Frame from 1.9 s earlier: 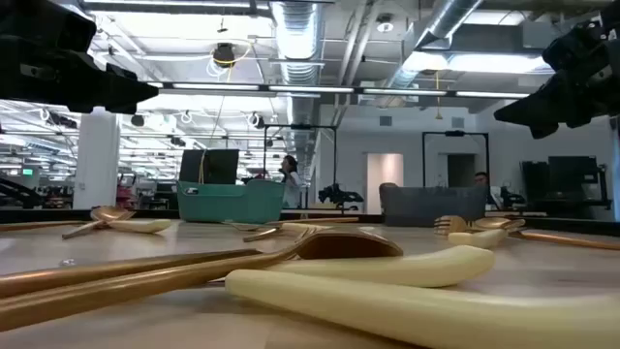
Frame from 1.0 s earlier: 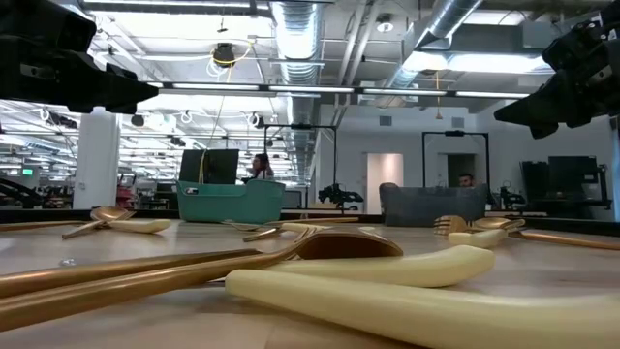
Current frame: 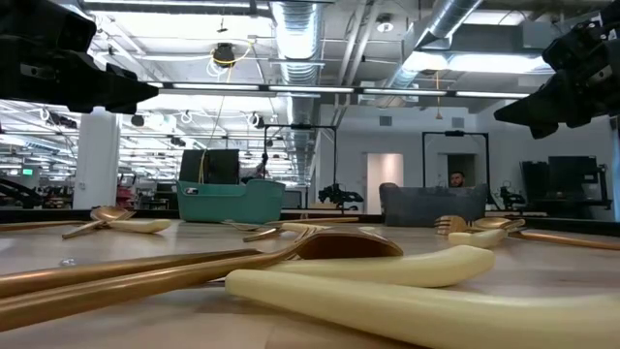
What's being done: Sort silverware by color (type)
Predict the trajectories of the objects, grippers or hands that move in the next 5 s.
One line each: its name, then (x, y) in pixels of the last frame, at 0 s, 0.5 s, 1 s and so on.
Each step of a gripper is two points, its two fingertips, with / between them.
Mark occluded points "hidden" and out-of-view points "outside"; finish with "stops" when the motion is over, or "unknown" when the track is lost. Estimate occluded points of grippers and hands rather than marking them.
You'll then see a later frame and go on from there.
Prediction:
robot's left gripper: (155, 92)/(147, 90) (155, 92)/(147, 90) (155, 92)/(147, 90) (158, 90)/(151, 94) (162, 77)/(156, 79) (126, 25)/(111, 20) (148, 46)/(137, 41) (155, 77)/(145, 73) (170, 101)/(165, 99) (175, 117)/(175, 117) (171, 132)/(173, 132)
robot's right gripper: (496, 117)/(494, 118) (496, 117)/(494, 119) (496, 117)/(494, 118) (496, 117)/(494, 118) (491, 95)/(490, 96) (483, 77)/(482, 79) (464, 126)/(464, 130) (445, 161)/(448, 163) (424, 163)/(427, 166) (420, 197)/(429, 198) (432, 227)/(442, 227)

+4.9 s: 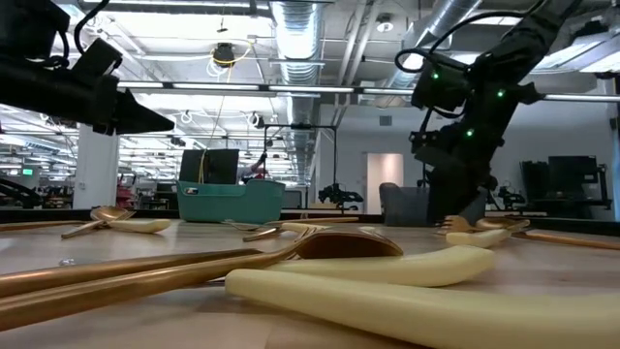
gold fork: (525, 236) (527, 236) (528, 236) (489, 211) (425, 163) (403, 152) (410, 177) (410, 198) stops
gold spoon: (498, 226) (503, 225) (507, 225) (498, 212) (540, 227) (571, 240) stops
cream-handled knife: (486, 236) (488, 236) (489, 236) (480, 230) (475, 236) (474, 241) stops
robot's left gripper: (171, 130)/(173, 129) (171, 143)/(172, 144) (170, 153)/(171, 154) (170, 154)/(171, 154) (171, 155)/(171, 154) (170, 157)/(171, 156) (167, 170)/(168, 170) (183, 131)/(185, 132) (187, 115)/(189, 116) (194, 105)/(196, 106) (182, 87)/(188, 87)
robot's right gripper: (431, 228)/(442, 229) (445, 201)/(454, 204) (457, 233)/(464, 232) (433, 219)/(434, 219) (353, 143)/(353, 143) (367, 145)/(367, 144) (379, 159)/(379, 158) (382, 162)/(385, 160) (326, 120)/(329, 121) (313, 87)/(316, 89) (317, 88)/(322, 90)

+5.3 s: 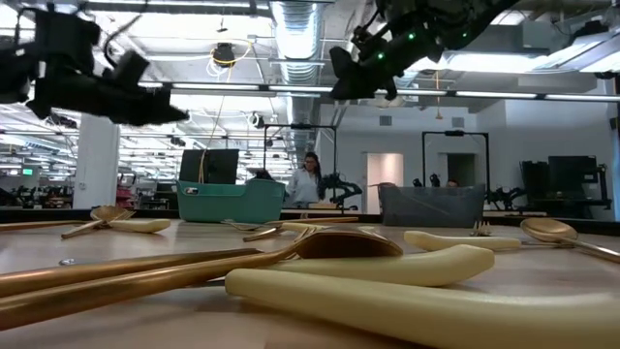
gold spoon: (572, 240) (572, 240) (572, 240) (572, 240) (572, 240) (572, 240) (572, 240) (572, 240) (571, 240) (562, 240) (539, 235)
small metal fork: (480, 232) (480, 232) (480, 232) (480, 232) (480, 232) (480, 232) (480, 232) (480, 232) (480, 232) (477, 231) (454, 230)
robot's left gripper: (184, 120)/(189, 120) (201, 134)/(204, 130) (203, 131)/(205, 128) (202, 127)/(204, 126) (202, 126)/(205, 124) (208, 150)/(209, 149) (203, 180)/(203, 178) (215, 152)/(213, 150) (212, 165)/(211, 167) (214, 162)/(213, 165) (220, 152)/(221, 153)
robot's right gripper: (330, 96)/(336, 99) (312, 113)/(316, 114) (382, 131)/(388, 132) (430, 143)/(437, 143) (487, 148)/(496, 148) (486, 205)/(494, 205) (460, 204)/(486, 209) (492, 209)/(515, 213) (556, 235)/(582, 235) (560, 252)/(563, 252) (438, 163)/(439, 163)

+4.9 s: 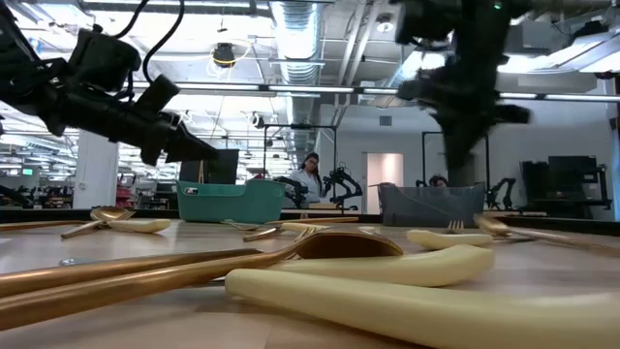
gold spoon: (539, 235) (539, 236) (539, 236) (508, 215) (458, 179) (408, 144) (408, 145) (408, 145) (408, 145) (380, 142) (402, 203)
robot's left gripper: (218, 154)/(219, 156) (240, 122)/(242, 120) (242, 126)/(244, 128) (245, 169)/(247, 171) (267, 155)/(267, 156) (311, 113)/(312, 111) (327, 82)/(331, 75) (359, 119)/(366, 113) (363, 108)/(367, 103) (350, 116)/(350, 116) (318, 134)/(318, 134)
robot's right gripper: (452, 171)/(452, 171) (389, 141)/(390, 141) (492, 196)/(511, 195) (504, 239)/(524, 238) (465, 213)/(465, 213) (384, 129)/(385, 129) (381, 128)/(381, 128) (382, 129)/(383, 128) (383, 130)/(383, 130) (377, 129)/(381, 128) (382, 133)/(386, 132)

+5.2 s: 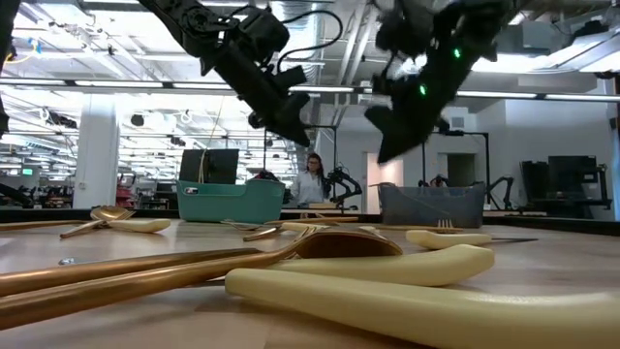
gold spoon: (412, 229) (412, 229) (412, 229) (412, 229) (402, 209) (394, 192) (398, 204) (402, 218) (397, 224) (392, 219) (382, 195)
cream-handled knife: (465, 239) (465, 239) (465, 239) (465, 239) (481, 240) stops
small metal fork: (446, 229) (446, 229) (446, 229) (447, 229) (453, 230) (453, 230) (453, 230) (456, 231) (458, 232) (462, 231) (471, 230)
robot's left gripper: (307, 145)/(308, 145) (301, 160)/(304, 160) (300, 158)/(303, 158) (303, 154)/(305, 154) (308, 158)/(310, 158) (331, 153)/(337, 148) (327, 175)/(340, 170) (333, 174)/(344, 168) (330, 177)/(340, 173) (328, 180)/(337, 177) (312, 180)/(321, 177)
robot's right gripper: (378, 165)/(382, 165) (380, 242)/(385, 239) (382, 219)/(385, 218) (385, 247)/(386, 246) (381, 209)/(382, 208) (376, 187)/(376, 186) (373, 176)/(373, 176) (370, 196)/(376, 194) (386, 222)/(403, 222) (391, 232)/(396, 232) (360, 180)/(361, 180)

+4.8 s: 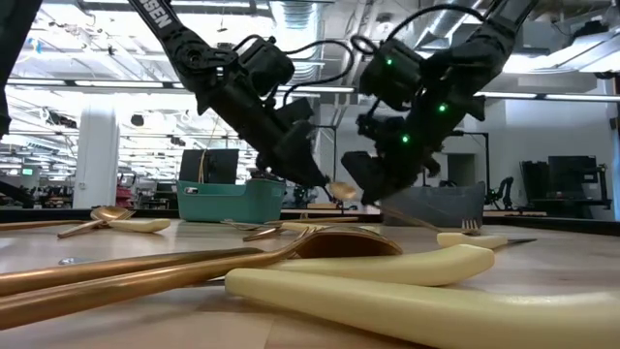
gold spoon: (382, 207) (382, 177) (382, 174) (315, 151) (268, 141) (234, 139) (201, 137) (189, 159) (187, 170) (164, 157) (141, 149)
teal plastic basket: (231, 202) (231, 202) (231, 202) (231, 202) (216, 201) (193, 201) (169, 200) (155, 200) stops
robot's left gripper: (314, 186)/(324, 185) (333, 159)/(339, 151) (341, 142)/(343, 140) (293, 143)/(293, 143) (221, 117)/(221, 117) (209, 156)/(209, 156) (167, 106)/(167, 106) (159, 147)/(159, 147) (148, 152)/(148, 152) (138, 135)/(138, 135) (117, 127)/(117, 127)
robot's right gripper: (363, 202)/(364, 202) (364, 170)/(365, 170) (364, 163)/(365, 163) (360, 158)/(369, 152) (375, 170)/(385, 165) (375, 173)/(384, 168) (376, 174)/(385, 169) (374, 176)/(383, 171) (377, 178)/(386, 173) (376, 181)/(384, 176) (367, 178)/(376, 173)

